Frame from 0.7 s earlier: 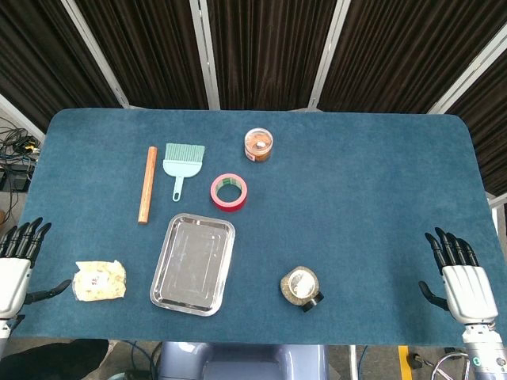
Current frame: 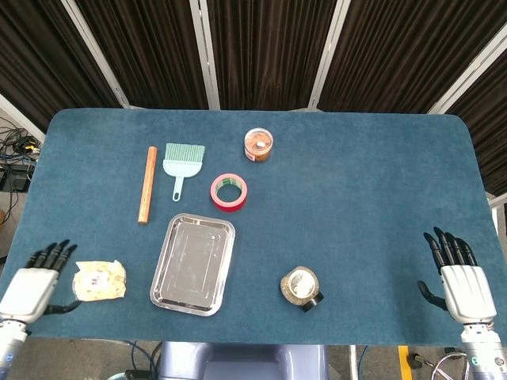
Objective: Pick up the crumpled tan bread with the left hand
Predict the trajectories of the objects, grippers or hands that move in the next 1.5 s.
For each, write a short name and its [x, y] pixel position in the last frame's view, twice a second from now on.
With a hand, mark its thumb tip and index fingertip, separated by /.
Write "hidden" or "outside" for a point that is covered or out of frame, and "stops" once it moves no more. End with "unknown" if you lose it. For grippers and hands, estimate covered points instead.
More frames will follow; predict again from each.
crumpled tan bread: [100, 280] [102, 282] [118, 273] [138, 255]
left robot hand: [81, 302]/[77, 245] [99, 306]/[100, 263] [120, 286]/[116, 257] [139, 270]/[135, 239]

